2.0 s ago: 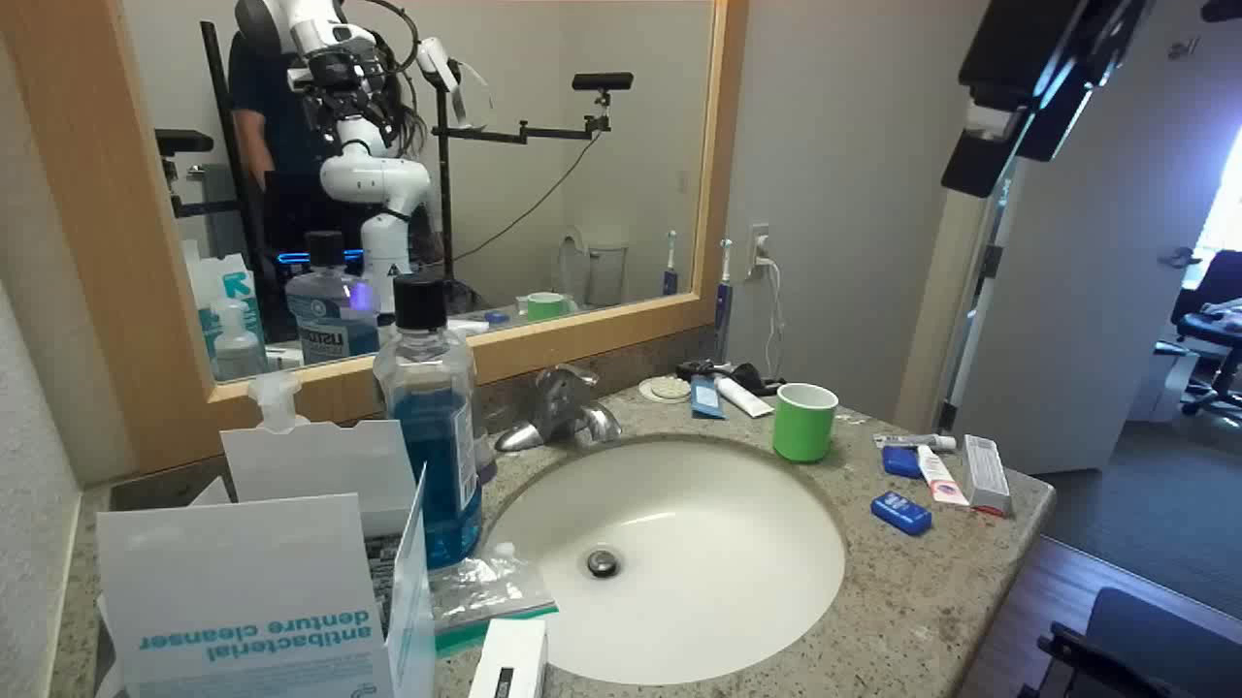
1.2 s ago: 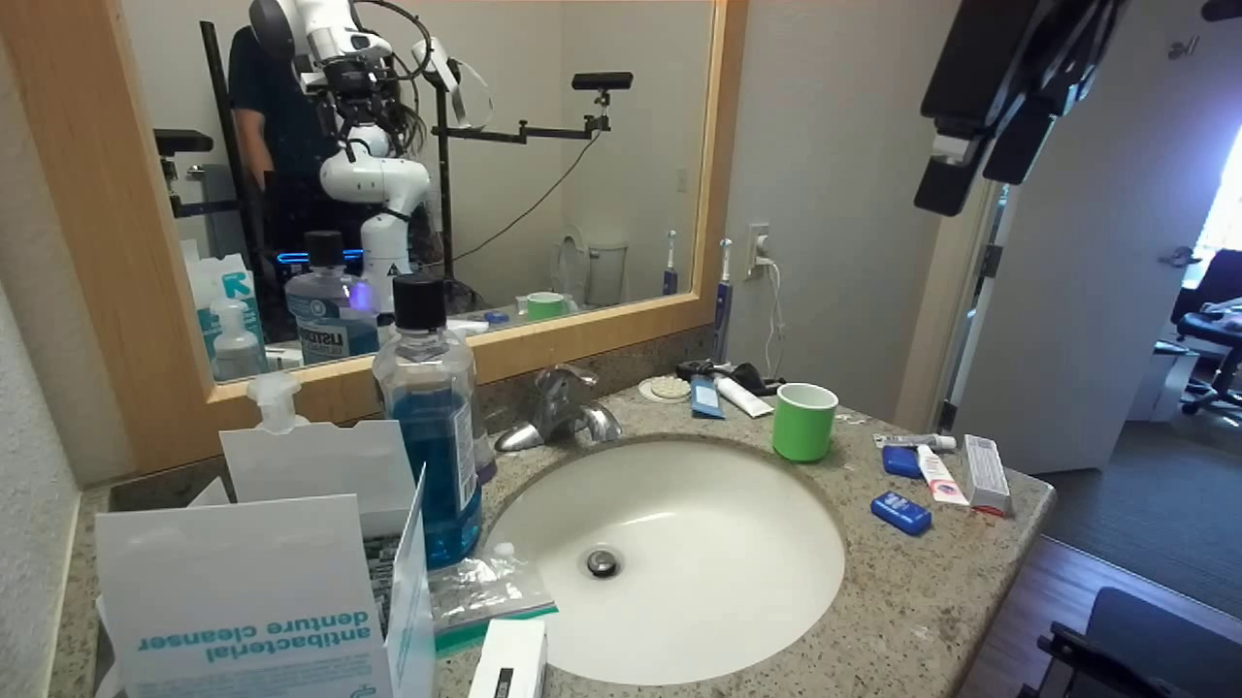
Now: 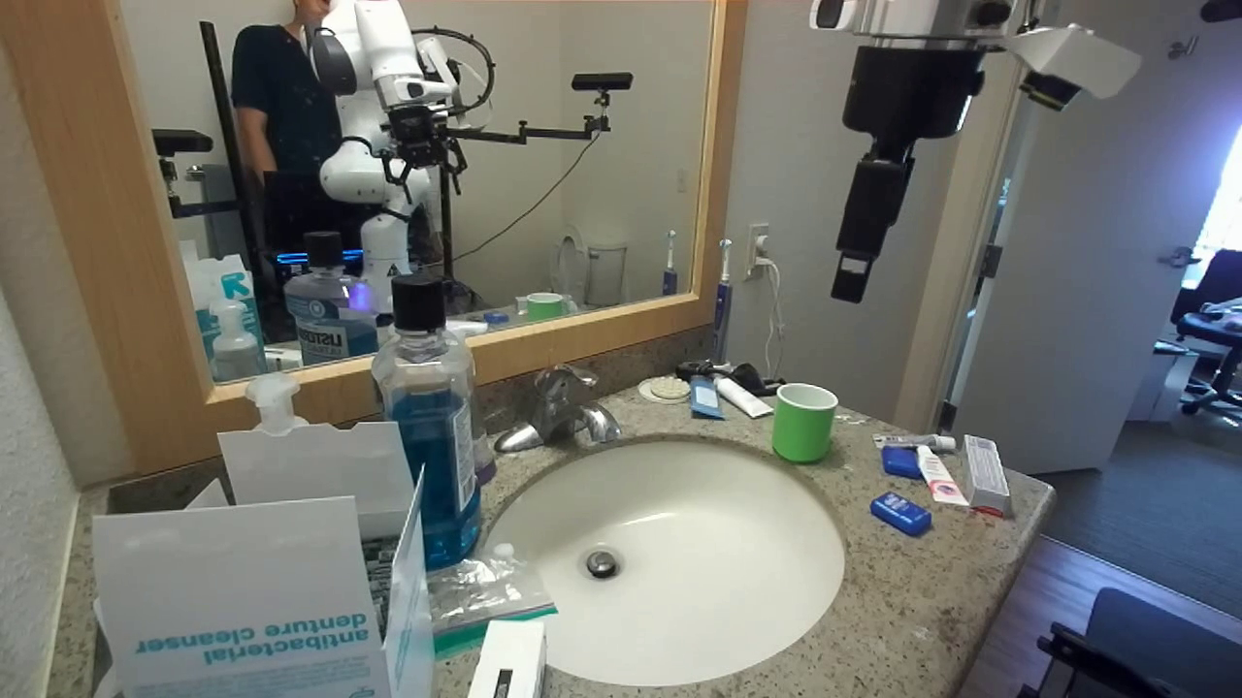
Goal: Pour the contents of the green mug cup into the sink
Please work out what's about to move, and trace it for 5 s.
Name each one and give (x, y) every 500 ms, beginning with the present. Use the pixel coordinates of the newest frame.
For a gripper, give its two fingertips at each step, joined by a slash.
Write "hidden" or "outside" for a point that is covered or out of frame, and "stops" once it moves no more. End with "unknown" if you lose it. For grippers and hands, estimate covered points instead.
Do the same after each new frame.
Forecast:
gripper: (858, 258)/(845, 296) (840, 273)/(837, 315) (828, 274)/(834, 319) (804, 266)/(850, 318) (812, 274)/(866, 319) (823, 295)/(879, 334) (822, 306)/(875, 344) (817, 313)/(879, 348) (825, 321)/(891, 352) (798, 347)/(861, 377) (798, 350)/(861, 379)

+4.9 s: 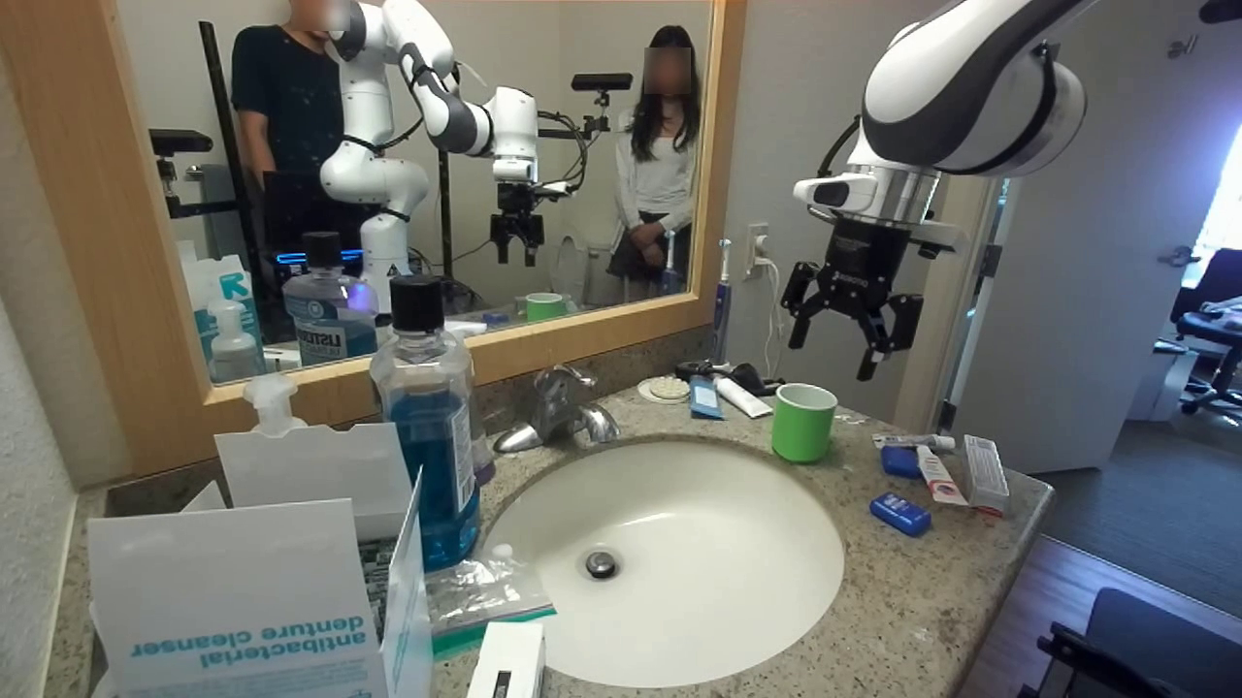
green mug: (803, 423) (803, 423) (803, 423) (803, 423) (803, 423) (803, 423) (803, 423) (803, 423) (797, 418) (787, 417) (769, 393)
gripper: (798, 349)/(862, 379) (804, 353)/(868, 380) (804, 355)/(864, 379) (797, 378)/(852, 397) (813, 371)/(870, 387) (801, 398)/(858, 413) (810, 409)/(848, 419) (802, 420)/(836, 429) (813, 421)/(822, 424) (805, 421)/(814, 424) (786, 396)/(795, 399)

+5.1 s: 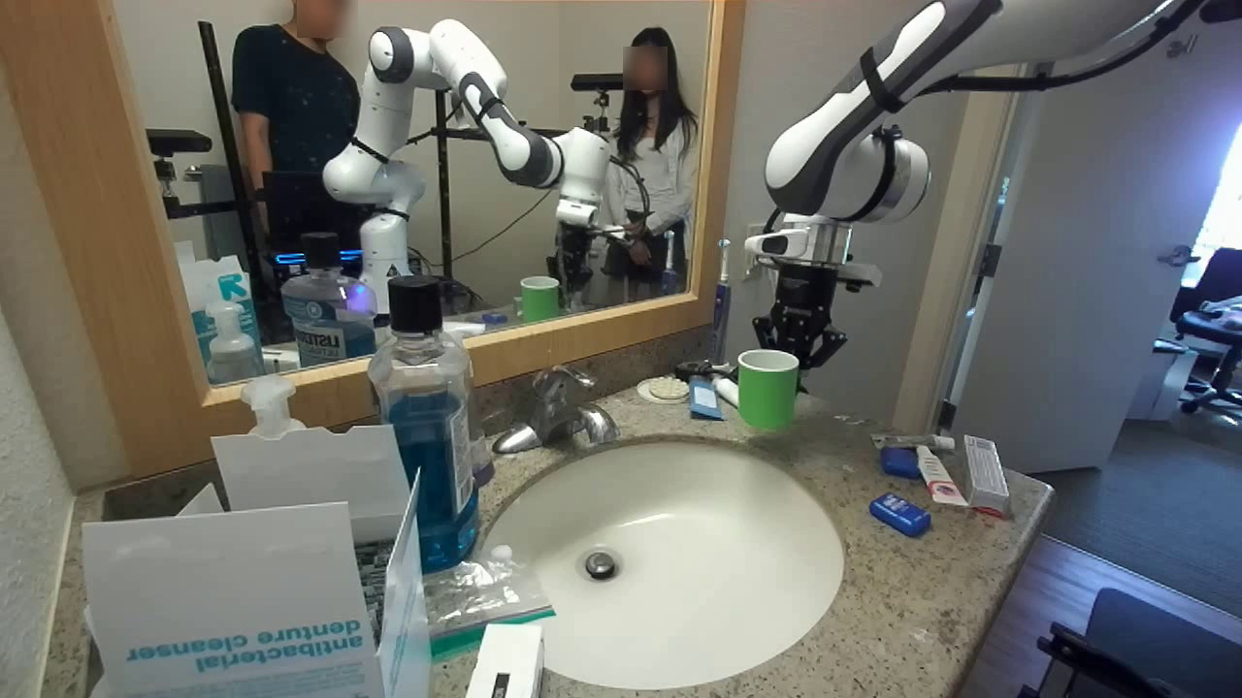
green mug: (767, 390) (752, 379) (746, 373) (740, 367) (734, 363) (735, 361) (736, 352) (734, 349) (733, 352) (732, 345) (734, 339)
gripper: (783, 392)/(792, 395) (769, 372)/(779, 376) (769, 368)/(778, 373) (765, 351)/(774, 357) (756, 340)/(765, 346) (760, 334)/(769, 340) (760, 326)/(768, 333) (759, 319)/(768, 326) (761, 320)/(770, 328) (762, 308)/(770, 316) (766, 301)/(775, 308)

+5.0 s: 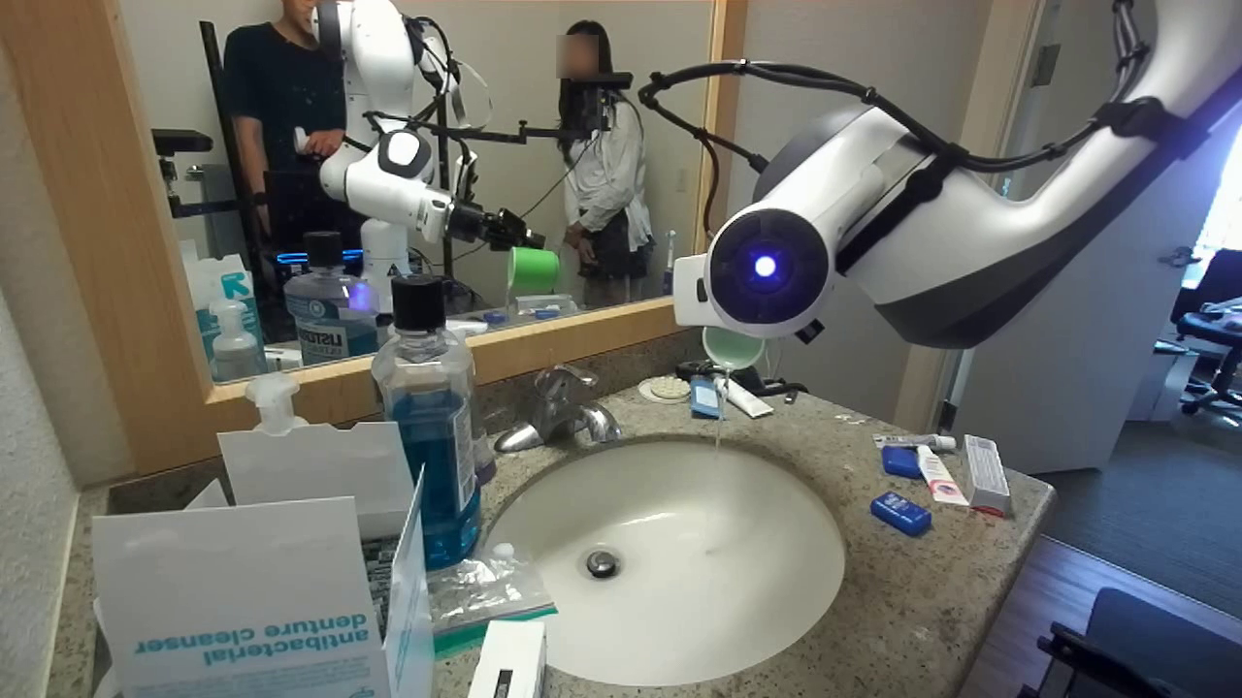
green mug: (734, 339) (736, 334) (737, 330) (736, 325) (734, 319) (735, 316) (744, 318) (766, 322) (782, 330) (784, 350) (796, 363)
gripper: (766, 301)/(775, 308) (767, 292)/(776, 300) (769, 287)/(778, 295) (769, 279)/(778, 286) (766, 264)/(775, 272) (765, 257)/(775, 265) (772, 268)/(782, 275) (793, 287)/(802, 294) (813, 306)/(821, 314) (813, 332)/(820, 339) (827, 350)/(835, 357)

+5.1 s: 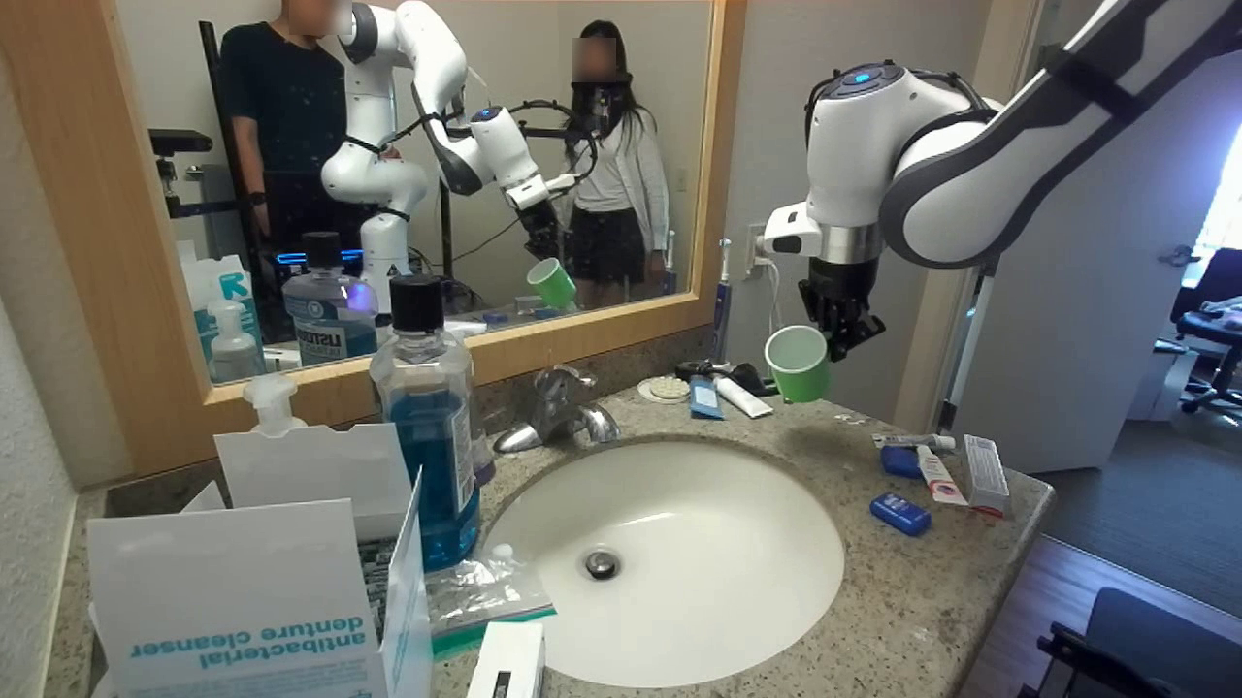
green mug: (798, 364) (792, 374) (787, 383) (782, 392) (782, 396) stops
gripper: (828, 351)/(836, 358) (820, 360)/(827, 366) (810, 373)/(817, 378) (811, 387)/(818, 391) (809, 400)/(815, 404) stops

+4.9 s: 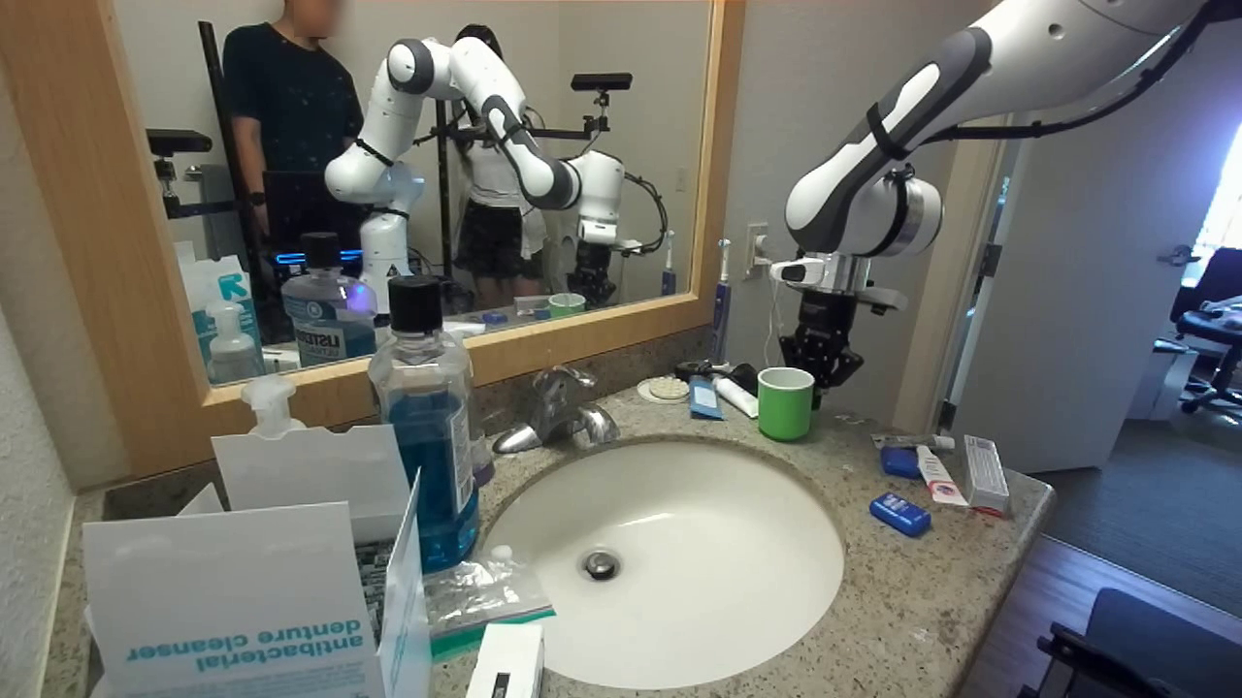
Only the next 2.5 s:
gripper: (805, 405)/(814, 409) (800, 408)/(834, 422) (798, 393)/(847, 412) (802, 354)/(853, 376) (802, 320)/(860, 346) (783, 305)/(850, 332)

